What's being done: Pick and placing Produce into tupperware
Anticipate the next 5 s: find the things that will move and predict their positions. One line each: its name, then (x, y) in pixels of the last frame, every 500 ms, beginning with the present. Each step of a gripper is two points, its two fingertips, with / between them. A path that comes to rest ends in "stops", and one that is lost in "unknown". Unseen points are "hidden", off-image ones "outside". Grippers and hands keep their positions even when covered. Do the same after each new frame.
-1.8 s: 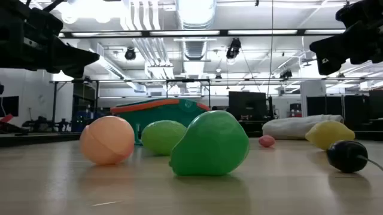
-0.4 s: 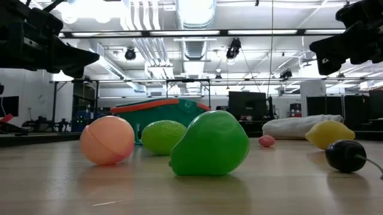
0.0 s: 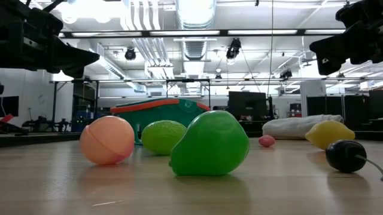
robot's left gripper: (96, 57)/(96, 57) (96, 57)/(96, 57) (96, 57)/(96, 57) (96, 57)/(96, 57) (96, 57)/(96, 57) (96, 55)/(96, 55) (94, 28)/(94, 28) (85, 1)/(85, 1) outside stops
robot's right gripper: (310, 48)/(310, 48) (310, 48)/(310, 48) (311, 48)/(310, 48) (311, 48)/(310, 48) (310, 47)/(310, 47) (310, 10)/(310, 10) (296, 10)/(291, 22) (283, 34)/(284, 43) (285, 71)/(292, 72) (300, 103)/(309, 103) (308, 129)/(318, 130)

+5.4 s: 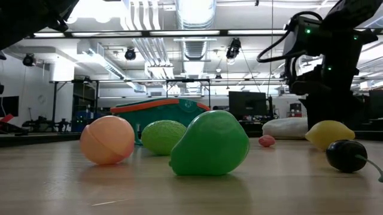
small orange-red fruit: hidden hidden hidden (243, 91) (222, 93) (200, 95) hidden hidden hidden hidden hidden
robot's right gripper: (312, 139)/(322, 140) (313, 142)/(322, 143) (313, 140)/(315, 140) (230, 78)/(231, 79) (190, 87)/(191, 88) (189, 95)/(190, 96) (188, 95)/(193, 97) (218, 66)/(221, 73) (262, 88)/(259, 94) (269, 136)/(266, 138) (267, 146)/(265, 146)

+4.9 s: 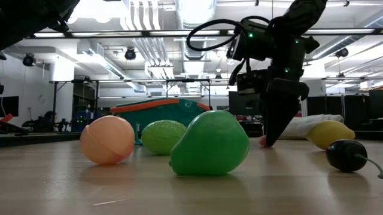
small pink grape: (266, 141) (265, 141) (233, 117) (201, 93) (183, 93) hidden hidden hidden hidden hidden hidden
robot's right gripper: (268, 148)/(266, 148) (266, 148)/(264, 148) (241, 124)/(241, 124) (189, 77)/(190, 77) (182, 97)/(183, 97) (188, 98)/(192, 99) (250, 63)/(255, 67) (305, 89)/(318, 94) (324, 117)/(337, 120) (332, 144)/(343, 141) (333, 144)/(342, 142)

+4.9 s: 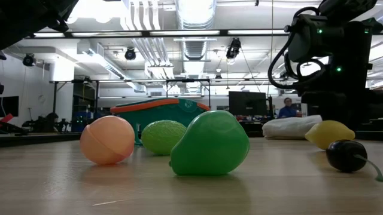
dark red fruit: hidden hidden hidden (220, 67) (202, 82) (187, 94) hidden hidden hidden hidden hidden
robot's right gripper: (332, 145)/(343, 142) (336, 143)/(339, 142) (285, 116)/(288, 117) (211, 69)/(213, 72) (184, 90)/(187, 92) (182, 94)/(188, 96) (223, 72)/(228, 76) outside/(328, 11) outside outside outside

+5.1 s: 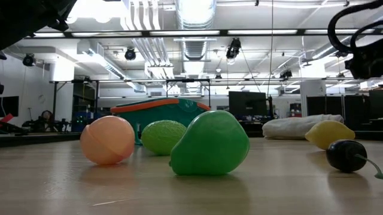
red strawberry: hidden hidden hidden (303, 84) (261, 82) (208, 80) (184, 87) hidden hidden hidden hidden
robot's right gripper: outside outside outside (316, 100)/(323, 101) (224, 63)/(229, 66) (191, 68)/(195, 71) (180, 94)/(185, 95) (181, 97)/(189, 99) (214, 45)/(217, 54) (286, 8)/(283, 24) (297, 50)/(316, 57)

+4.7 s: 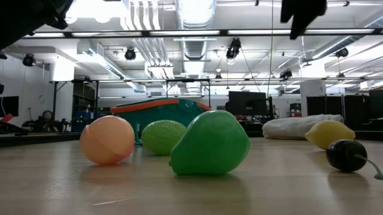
yellow lemon: (330, 135) (330, 135) (330, 135) (288, 109) (246, 82) (204, 56) (190, 72) (185, 85) hidden hidden hidden
robot's right gripper: (283, 25)/(292, 40) (309, 70)/(328, 74) (322, 127)/(338, 120) (322, 154)/(339, 146) (314, 145)/(323, 141) (190, 59)/(200, 64) (180, 73)/(188, 79) (176, 89)/(184, 92) (176, 96)/(190, 100) (203, 66)/(209, 76) (206, 118)/(210, 121)

